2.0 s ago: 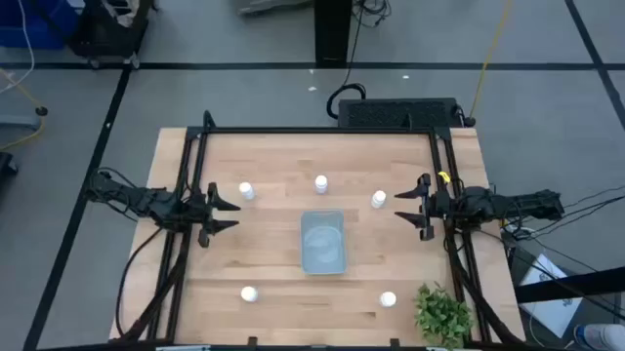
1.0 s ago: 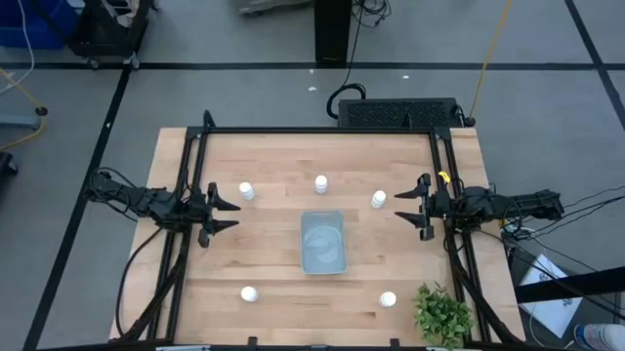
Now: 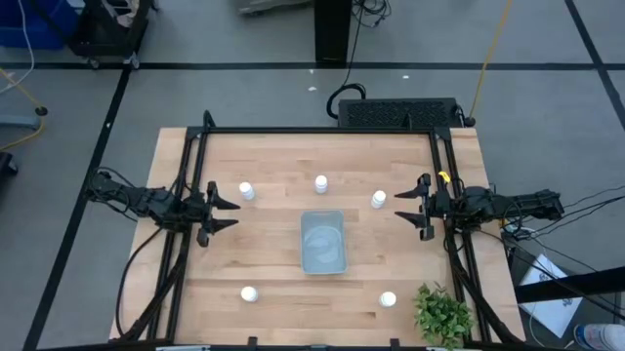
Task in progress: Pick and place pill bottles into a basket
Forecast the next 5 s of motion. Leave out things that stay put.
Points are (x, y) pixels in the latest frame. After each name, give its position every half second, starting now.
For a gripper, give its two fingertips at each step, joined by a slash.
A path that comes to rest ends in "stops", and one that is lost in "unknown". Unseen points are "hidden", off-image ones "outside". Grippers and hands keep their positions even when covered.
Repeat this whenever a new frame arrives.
white pill bottle: (388, 299) (388, 299) (388, 299) (388, 299) hidden hidden hidden hidden hidden (385, 299) (371, 281)
robot's left gripper: (240, 208)/(238, 221) (231, 194)/(229, 209) (217, 182)/(212, 195) (232, 178)/(232, 190) (237, 185)/(236, 196) (239, 190)/(236, 201) stops
robot's right gripper: (395, 212)/(394, 197) (399, 198)/(398, 185) (395, 212)/(390, 202) (371, 240)/(367, 228) (367, 294)/(368, 277) (388, 302)/(393, 287) (390, 304)/(394, 289) (386, 303)/(390, 288) (385, 306)/(390, 291) (386, 303)/(389, 293) (376, 284)/(379, 274)

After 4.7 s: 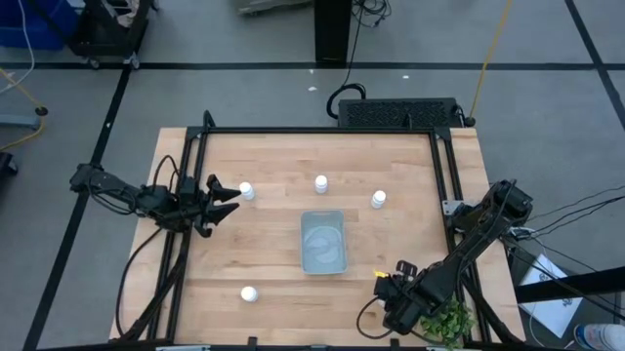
white pill bottle: (385, 299) (362, 269) (340, 239) (331, 227) stops
robot's right gripper: (386, 302)/(388, 292) (367, 264)/(370, 253) (339, 234)/(341, 224) (328, 223)/(330, 213) (331, 225)/(333, 216) (332, 229)/(334, 219) (330, 231)/(332, 221) (330, 229)/(332, 218) (355, 206)/(361, 194) (372, 192)/(383, 179) (379, 200)/(390, 188)

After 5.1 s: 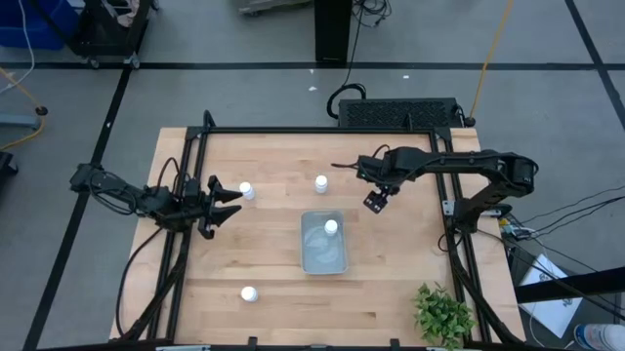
white pill bottle: (378, 199) hidden hidden hidden hidden hidden (351, 214) (341, 238) hidden hidden hidden
robot's right gripper: (378, 200)/(389, 188) (378, 200)/(388, 188) (377, 203)/(386, 192) (379, 203)/(385, 195) (376, 202)/(382, 195) (368, 205)/(373, 198) (354, 218)/(358, 211) (347, 241)/(349, 231) (340, 252)/(342, 242) (338, 257)/(339, 248) (336, 260)/(338, 250)

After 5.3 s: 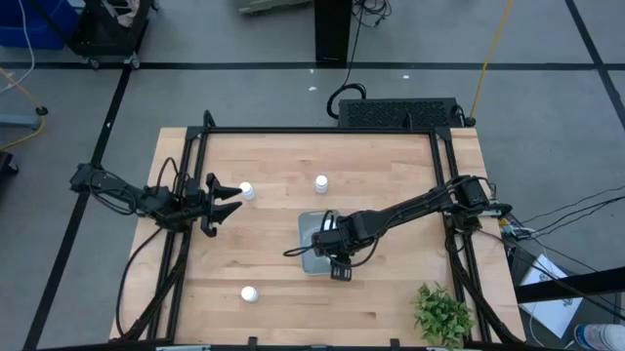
robot's right gripper: (336, 261)/(337, 249) (337, 255)/(339, 242) (321, 203)/(326, 191) (313, 176)/(322, 164) (315, 181)/(324, 168) (316, 185)/(325, 172) (315, 186)/(324, 174) (317, 190)/(325, 177) stops

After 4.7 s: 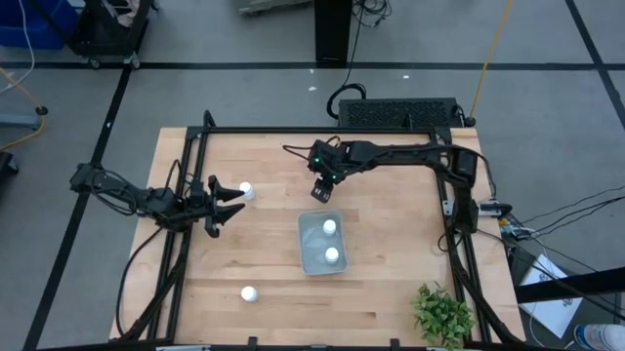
white pill bottle: hidden (322, 189) (320, 229) (313, 231) stops
robot's left gripper: (245, 193)/(245, 205) (245, 194)/(245, 205) (245, 193)/(245, 204) (245, 192)/(245, 204) (245, 192)/(245, 204) (245, 193)/(246, 204) (245, 193)/(245, 204) (245, 193)/(246, 204) (245, 193)/(246, 205) (253, 202)/(253, 213) (272, 223)/(273, 236)
robot's right gripper: (318, 186)/(322, 179) (321, 190)/(325, 181) (320, 230)/(322, 220) (313, 232)/(315, 222) (311, 232)/(313, 223) (311, 237)/(312, 227) (312, 238)/(314, 226) (310, 236)/(312, 225) (309, 231)/(310, 219) (317, 239)/(316, 225) (359, 242)/(356, 227)

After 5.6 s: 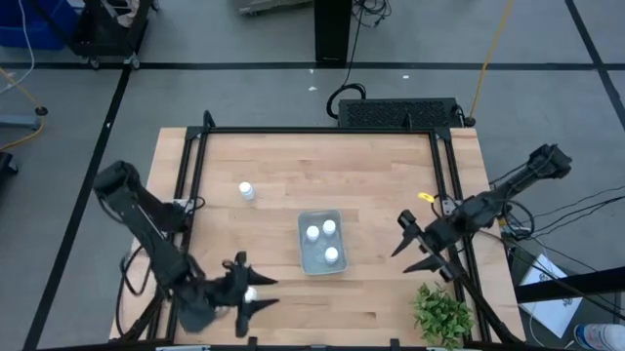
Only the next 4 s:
white pill bottle: (249, 293) (249, 293) (249, 293) (250, 293) (251, 295) (254, 296) (258, 293) (269, 280) (286, 255)
robot's left gripper: (278, 282)/(280, 300) (247, 276)/(257, 293) (241, 280)/(251, 295) (247, 286)/(257, 300) (247, 288)/(256, 301) (245, 290)/(254, 303) (250, 288)/(256, 298) (261, 274)/(266, 284) (281, 250)/(286, 260)

